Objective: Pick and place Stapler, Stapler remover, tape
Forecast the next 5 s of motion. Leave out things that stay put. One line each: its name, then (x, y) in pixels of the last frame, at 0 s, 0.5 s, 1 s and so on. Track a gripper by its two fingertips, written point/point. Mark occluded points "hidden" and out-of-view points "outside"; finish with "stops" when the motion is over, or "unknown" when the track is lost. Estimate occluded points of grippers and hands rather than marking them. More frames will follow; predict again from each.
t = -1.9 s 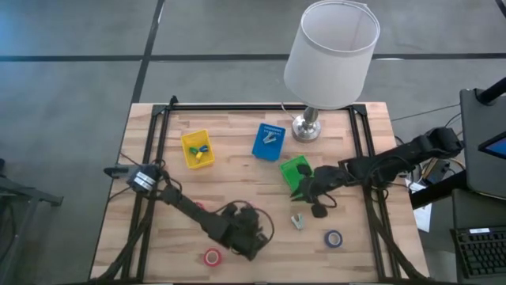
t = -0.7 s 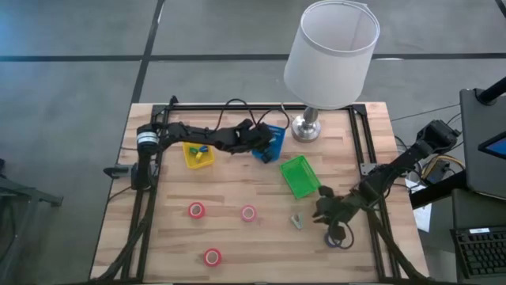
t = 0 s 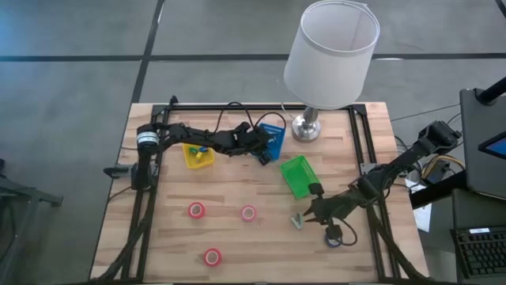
teal and silver stapler: (297, 222) (297, 222) (297, 222) (297, 222) (295, 222) hidden hidden hidden hidden (265, 145) (262, 147)
robot's left gripper: (262, 139)/(265, 142) (267, 133)/(272, 139) (277, 170)/(279, 175) (274, 184)/(277, 190) (273, 184)/(276, 189) (272, 184)/(275, 189) (270, 184)/(273, 190) (270, 189)/(273, 195) (236, 176)/(240, 179) stops
robot's right gripper: (305, 221)/(303, 216) (303, 220)/(302, 215) (300, 218)/(300, 213) (295, 219)/(298, 213) (293, 221)/(295, 215) (294, 223)/(296, 218) (294, 223)/(295, 221) (282, 192)/(283, 190) (263, 157)/(263, 154) (264, 144)/(265, 141) (267, 146)/(269, 140)

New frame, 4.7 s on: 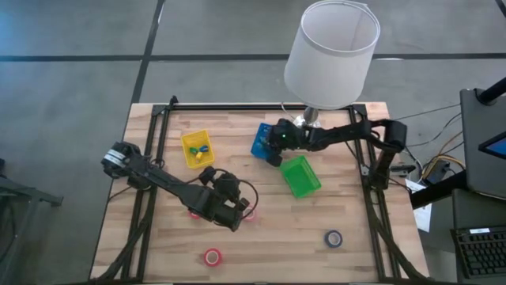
blue tape roll: (334, 238) (334, 238) (334, 237) (334, 236) (334, 236) (331, 233) (309, 207) (299, 178) hidden hidden (294, 173)
robot's left gripper: (235, 176)/(239, 180) (236, 175)/(239, 179) (238, 177)/(242, 181) (241, 183)/(245, 187) (254, 197)/(256, 202) stops
robot's right gripper: (263, 146)/(265, 141) (277, 155)/(279, 149) (313, 217)/(314, 209) (335, 233)/(335, 226) (335, 235)/(336, 228) (332, 230)/(333, 227) (305, 207)/(306, 204) (299, 171)/(300, 169) (295, 169)/(298, 164) (293, 169)/(296, 161) (285, 188)/(287, 179)

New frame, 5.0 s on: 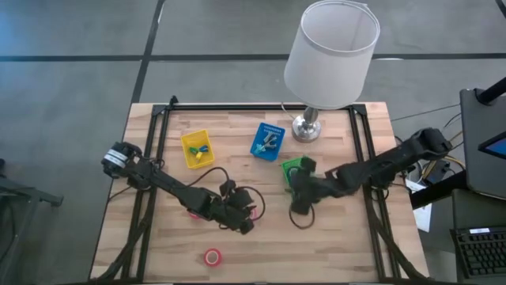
pink tape roll: (248, 213) (248, 213) (248, 213) (248, 213) (248, 213) (248, 213) (255, 210) (265, 208) (265, 208) (263, 207) (261, 205)
robot's left gripper: (254, 201)/(256, 206) (253, 220)/(254, 225) (252, 215)/(253, 220) (249, 215)/(250, 219) (249, 215)/(251, 220) (249, 213)/(251, 219) (253, 214)/(254, 217) (267, 212)/(268, 215) (268, 215)/(268, 217) (268, 216)/(268, 219) (264, 210)/(265, 212)
robot's right gripper: (285, 188)/(287, 179) (286, 209)/(287, 199) (286, 209)/(287, 199) (285, 209)/(287, 200) (284, 213)/(286, 204) (279, 216)/(281, 208) (278, 219)/(280, 211) (271, 220)/(273, 212) (267, 218)/(269, 209) (266, 217)/(268, 207) (264, 208)/(267, 200)

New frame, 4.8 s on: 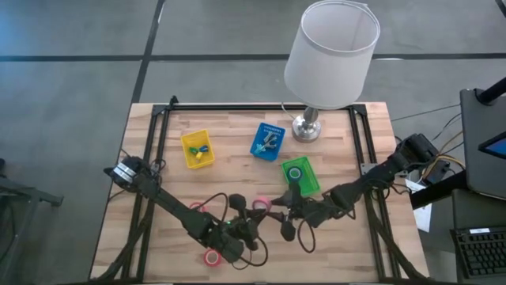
blue tape roll: (294, 173) (294, 173) (294, 173) (294, 173) (294, 173) (294, 173) (295, 174) (295, 176) (296, 177) (297, 180) (297, 184)
pink tape roll: (262, 205) (261, 204) (261, 203) (263, 202) (280, 194) (298, 187) (305, 184) (305, 184) (304, 184) (305, 186) (306, 189)
robot's left gripper: (265, 212)/(266, 214) (262, 207)/(263, 210) (265, 208)/(266, 211) (267, 208)/(267, 210) (266, 207)/(269, 213) (264, 206)/(267, 213) (265, 202)/(268, 209) stops
robot's right gripper: (265, 210)/(268, 201) (264, 206)/(266, 197) (262, 206)/(265, 197) (263, 205)/(265, 198) (267, 204)/(269, 198) (294, 186)/(297, 180) (303, 187)/(306, 183) (303, 194)/(305, 187) (301, 181)/(303, 172) (304, 194)/(304, 186) (301, 184)/(303, 177)

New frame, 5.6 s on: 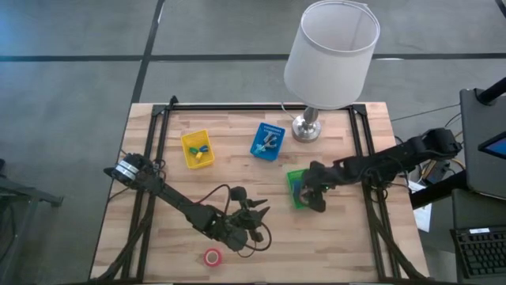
red tape roll: hidden (196, 210) hidden hidden hidden (244, 203) (263, 191) (279, 186) (283, 185) stops
robot's left gripper: (266, 199)/(269, 205) (259, 205)/(262, 212) (212, 210)/(216, 215) (199, 211)/(204, 215) (202, 214)/(207, 217) (235, 210)/(236, 212) (271, 196)/(272, 198) (286, 188)/(287, 190) stops
robot's right gripper: (302, 196)/(302, 189) (301, 202)/(300, 195) (299, 211)/(298, 203) (299, 211)/(297, 203) (298, 210)/(297, 202) (288, 202)/(288, 194) (283, 190)/(284, 183) (283, 184)/(284, 178) (284, 185)/(286, 179) stops

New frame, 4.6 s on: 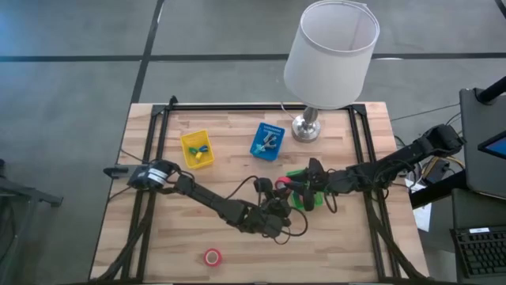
red tape roll: (284, 185) (284, 185) (294, 183) (304, 181) stops
red tape roll: (212, 257) (212, 257) (212, 257) (212, 257) (212, 257) (212, 257) (212, 257) hidden hidden hidden (231, 238)
robot's left gripper: (288, 184)/(290, 187) (287, 186)/(290, 191) (288, 189)/(292, 198) (287, 189)/(291, 198) (287, 189)/(291, 198) (287, 190)/(291, 198) (280, 214)/(281, 224) (246, 260)/(248, 270) (213, 263)/(219, 271) (213, 257)/(217, 265) (241, 238)/(242, 240)
robot's right gripper: (285, 186)/(287, 180) (287, 187)/(288, 182) (294, 185)/(296, 181) (317, 178)/(320, 174) (310, 182)/(313, 177) (308, 185)/(311, 178) (305, 184)/(309, 175) (298, 185)/(302, 176) (298, 185)/(302, 177) (298, 185)/(302, 177) (293, 185)/(297, 177)

